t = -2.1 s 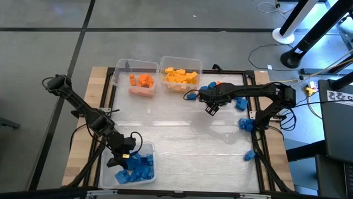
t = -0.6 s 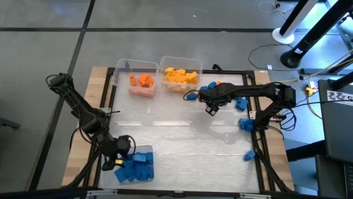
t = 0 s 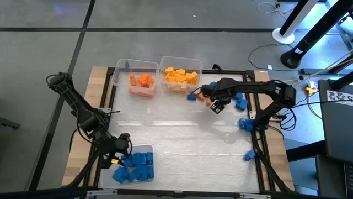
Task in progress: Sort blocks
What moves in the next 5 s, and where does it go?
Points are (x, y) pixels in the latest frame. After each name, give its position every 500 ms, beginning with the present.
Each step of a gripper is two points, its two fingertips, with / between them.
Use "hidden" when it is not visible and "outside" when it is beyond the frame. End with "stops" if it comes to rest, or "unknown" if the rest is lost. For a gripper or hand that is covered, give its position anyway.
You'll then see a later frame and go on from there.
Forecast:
blue block: hidden (224, 102) (224, 102) (224, 102) hidden hidden hidden hidden hidden hidden (146, 157)
robot's left gripper: (129, 158)/(125, 165) (128, 156)/(124, 163) (128, 155)/(123, 162) (128, 155)/(124, 162) (129, 154)/(125, 161) (129, 154)/(125, 161) (130, 156)/(126, 163) (130, 155)/(126, 161) (133, 141)/(129, 149) (136, 132)/(134, 140) (136, 132)/(134, 140)
robot's right gripper: (223, 105)/(228, 99) (219, 103)/(226, 98) (220, 103)/(226, 97) (221, 103)/(224, 95) (223, 105)/(224, 97) (224, 108)/(225, 100) (222, 109)/(223, 105) (209, 116)/(209, 112) (172, 130)/(171, 124) (154, 152)/(152, 146) (145, 161)/(142, 156)

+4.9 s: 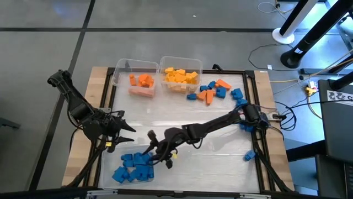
blue block: (146, 158) (144, 157) (138, 158) stops
robot's right gripper: (146, 161)/(143, 156) (145, 161)/(141, 155) (146, 162)/(140, 151) (161, 141)/(156, 132) (195, 108)/(196, 100) (206, 103)/(209, 97) (204, 103)/(208, 97) (212, 104)/(215, 98) (217, 103)/(219, 97) (220, 104)/(222, 98) (222, 101)/(224, 96)

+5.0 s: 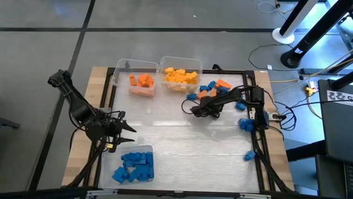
long orange block: (212, 96) (210, 95) (209, 95) (208, 96) hidden (184, 109) (164, 89) (148, 78) (143, 77) (142, 78) (140, 78)
robot's right gripper: (222, 101)/(224, 96) (224, 97)/(225, 92) (222, 95)/(222, 94) (223, 97)/(223, 97) (218, 106)/(218, 106) (186, 116)/(186, 116) (155, 89)/(155, 89) (146, 75)/(146, 75) (141, 75)/(142, 72) (148, 66)/(151, 61) (150, 73)/(152, 68)

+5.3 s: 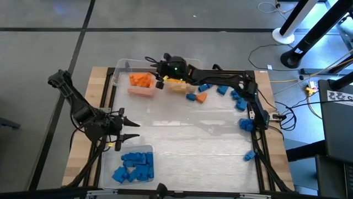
robot's left gripper: (140, 127)/(139, 135) (149, 123)/(150, 130) (159, 128)/(159, 136) stops
robot's right gripper: (149, 71)/(151, 65) (180, 90)/(179, 84) (214, 117)/(212, 111) (238, 127)/(236, 122) (242, 129)/(242, 123) (241, 127)/(241, 122) (241, 122)/(242, 118) (244, 120)/(244, 119) (242, 122)/(242, 122) (228, 126)/(228, 126) (204, 134)/(204, 134)

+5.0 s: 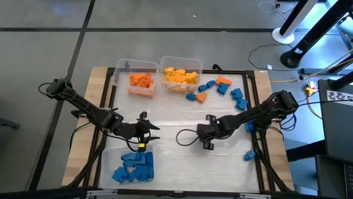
blue block: hidden hidden (202, 139) (202, 139) (202, 139) (202, 139) (202, 139) (202, 139) (202, 139) (193, 138) (172, 137)
robot's left gripper: (160, 130)/(160, 137) (161, 130)/(161, 138) (173, 134)/(173, 141) (194, 135)/(193, 142) (198, 137)/(197, 144) (198, 137)/(198, 145) (200, 136)/(200, 144) (201, 137)/(201, 145) (200, 138)/(201, 143) (198, 137)/(198, 141) (178, 129)/(178, 133)
robot's right gripper: (204, 134)/(204, 134) (190, 133)/(190, 133) (192, 125)/(192, 125) (201, 115)/(201, 115) (205, 115)/(205, 115) (205, 115)/(205, 114) (205, 115)/(205, 115) (205, 115)/(205, 115) (205, 115)/(205, 115) (208, 118)/(208, 117) (223, 112)/(223, 112)

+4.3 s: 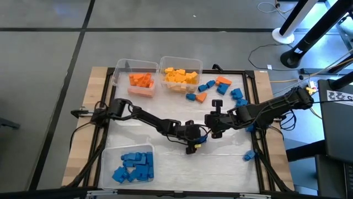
blue block: (201, 139) (181, 138) (160, 137) (131, 165) stops
robot's left gripper: (200, 139)/(200, 142) (189, 134)/(188, 138) (158, 134)/(158, 139) (135, 163)/(134, 170) (129, 162)/(130, 169) (135, 156)/(135, 163) stops
robot's right gripper: (206, 117)/(206, 117) (214, 113)/(214, 113) (227, 119)/(227, 119) (225, 123)/(225, 123) (223, 126)/(223, 126) (236, 149)/(236, 148) (247, 159)/(246, 155) (249, 163)/(243, 154) (251, 160)/(244, 153) (251, 161)/(245, 154) (253, 161)/(247, 154)

